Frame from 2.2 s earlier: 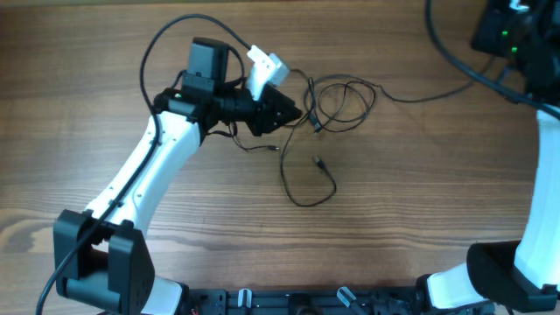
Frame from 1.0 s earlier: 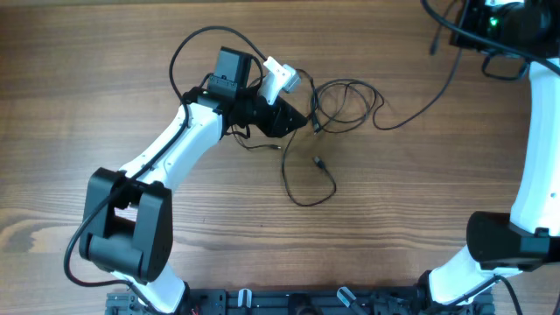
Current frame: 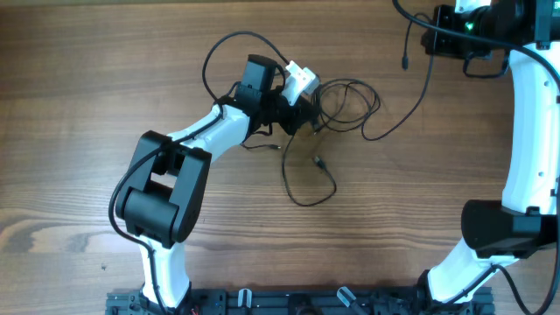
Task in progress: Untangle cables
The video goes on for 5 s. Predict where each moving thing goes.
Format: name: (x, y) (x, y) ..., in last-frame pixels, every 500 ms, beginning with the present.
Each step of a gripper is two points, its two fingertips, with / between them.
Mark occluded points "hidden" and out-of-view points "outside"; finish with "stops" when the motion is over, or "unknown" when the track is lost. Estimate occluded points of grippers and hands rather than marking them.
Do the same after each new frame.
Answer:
black cable with silver USB plug: (378, 92) (377, 93) (372, 94) (362, 94) (352, 94) (369, 103) (362, 96) (372, 106) (351, 109) (337, 115) (336, 124)
thin black cable: (311, 151) (311, 151) (300, 150) (274, 148) (248, 146) (237, 145) (244, 149) (258, 151) stops
long looped black cable: (315, 112) (315, 112) (295, 113) (243, 116) (192, 119) (182, 123) (216, 128) (231, 130) (216, 132) (217, 136) (217, 136)
robot's left gripper: (320, 112)/(320, 112) (315, 102)/(325, 112) (318, 109)/(318, 109) (246, 33)/(246, 33) (143, 35)/(143, 35) (118, 40)/(118, 40) (269, 56)/(270, 56) (265, 62)/(266, 62) (220, 49)/(229, 52) (200, 54)/(222, 57) (171, 65)/(190, 60)
robot's right gripper: (422, 42)/(423, 42) (417, 46)/(417, 46) (415, 48)/(416, 48) (419, 40)/(419, 40) (475, 52)/(476, 52) (536, 62)/(536, 62) (476, 46)/(476, 46) (489, 49)/(489, 49) (417, 42)/(417, 42) (355, 60)/(356, 60) (330, 70)/(334, 70)

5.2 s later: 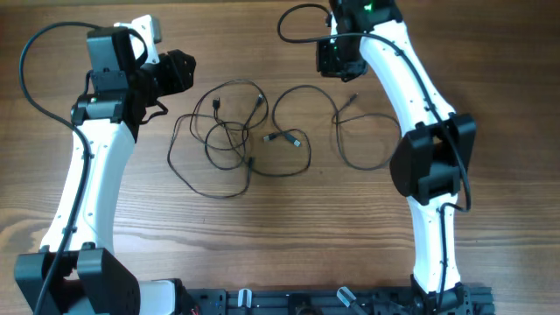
black cable with silver USB plug: (336, 127) (336, 127) (336, 127) (335, 128) (366, 105) (424, 92) (507, 82) (547, 54) (551, 32) (553, 40) (555, 42)
robot's left gripper: (176, 66)/(194, 61) (180, 72)/(198, 68) (185, 73)/(203, 69) (185, 75)/(203, 71) (186, 77)/(204, 73) (187, 83)/(204, 79) (187, 83)/(204, 79) (214, 88)/(231, 86) (244, 88)/(261, 88) (259, 92)/(276, 94) (265, 94)/(282, 97)
robot's right gripper: (323, 73)/(333, 73) (318, 101)/(345, 104) (321, 119)/(335, 122) (335, 123)/(336, 123) (356, 89)/(356, 89) (428, 66)/(428, 66) (545, 57)/(545, 57) (558, 18)/(558, 18) outside outside outside

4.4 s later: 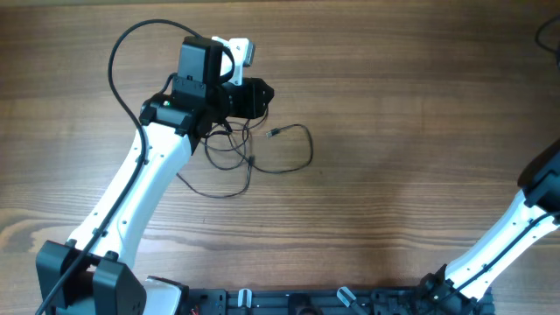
robot's left gripper: (256, 91)/(273, 93) (265, 94)/(282, 97) (264, 94)/(282, 97) (264, 94)/(282, 97) (264, 95)/(282, 97) (244, 54)/(266, 57) (167, 52)/(193, 49) (162, 68)/(188, 63) (161, 70)/(186, 65) (145, 70)/(171, 64) (152, 74)/(176, 69)
robot's right gripper: outside outside outside outside outside outside (553, 27)/outside (467, 30)/(495, 41) (456, 39)/(456, 39) (401, 36)/(422, 41) (347, 52)/(383, 53)

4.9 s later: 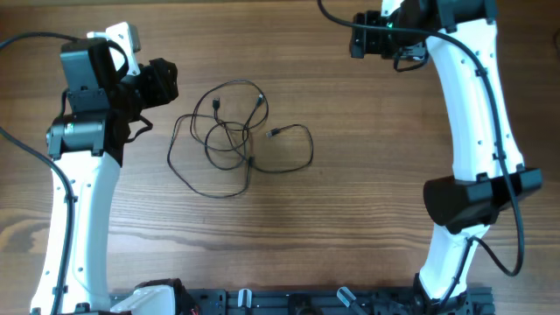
thin black cable: (258, 144) (258, 144) (258, 144) (258, 144) (258, 144) (258, 147) (258, 155) (264, 143) (287, 144) (300, 148) (300, 149)
long looped black cable: (217, 136) (217, 136) (217, 136) (217, 136) (217, 136) (218, 139) (220, 145) (239, 143) (271, 133) (289, 127) (291, 128)
robot's left gripper: (150, 74)/(175, 68) (161, 78)/(187, 77) (151, 83)/(176, 81) (134, 86)/(159, 81) (137, 87)/(162, 82) (141, 87)/(166, 82) (142, 87)/(166, 82) stops
robot's right gripper: (350, 49)/(387, 50) (307, 88)/(342, 82) (260, 117)/(292, 109) (241, 133)/(273, 128) (239, 147)/(269, 142) (228, 147)/(258, 143) (244, 150)/(245, 150) (259, 133)/(260, 133) (290, 73)/(299, 72) (299, 86)/(309, 86) (285, 118)/(302, 119)

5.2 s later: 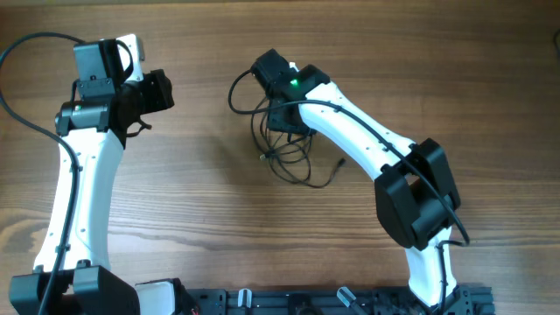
thin black cable: (300, 150) (300, 150) (300, 150) (300, 150) (301, 148) (306, 132) (324, 104) (372, 98) (302, 79) (381, 95) (361, 95)
long looped black cable: (291, 128) (291, 128) (291, 128) (291, 128) (292, 128) (295, 130) (301, 131) (324, 117) (348, 144) (374, 147) (386, 147)
robot's right gripper: (282, 122)/(301, 125) (273, 129)/(294, 134) (267, 127)/(289, 131) (266, 132)/(287, 136) (277, 136)/(278, 136) (277, 104)/(277, 104) (338, 35)/(338, 35) outside (322, 16)/(322, 16) (422, 27)/(423, 27) (366, 28)/(366, 28)

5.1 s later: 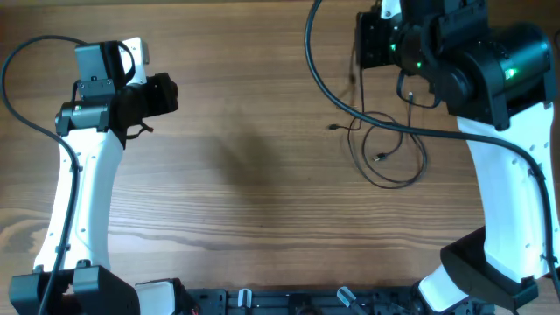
thin black cable: (353, 94) (448, 89) (536, 153) (532, 135) (529, 122) (532, 128) (534, 131) (533, 131) (532, 129) stops
robot's left gripper: (152, 93)/(176, 88) (153, 93)/(177, 88) (155, 93)/(178, 88) (156, 93)/(180, 89) (163, 99)/(186, 95) (173, 96)/(197, 94) (173, 96)/(197, 94) (175, 100)/(198, 97) (176, 100)/(199, 97) (175, 99)/(200, 98) (158, 92)/(183, 89)
robot's right gripper: (369, 23)/(369, 23) (511, 12)/(511, 12) outside outside outside outside outside outside outside outside outside

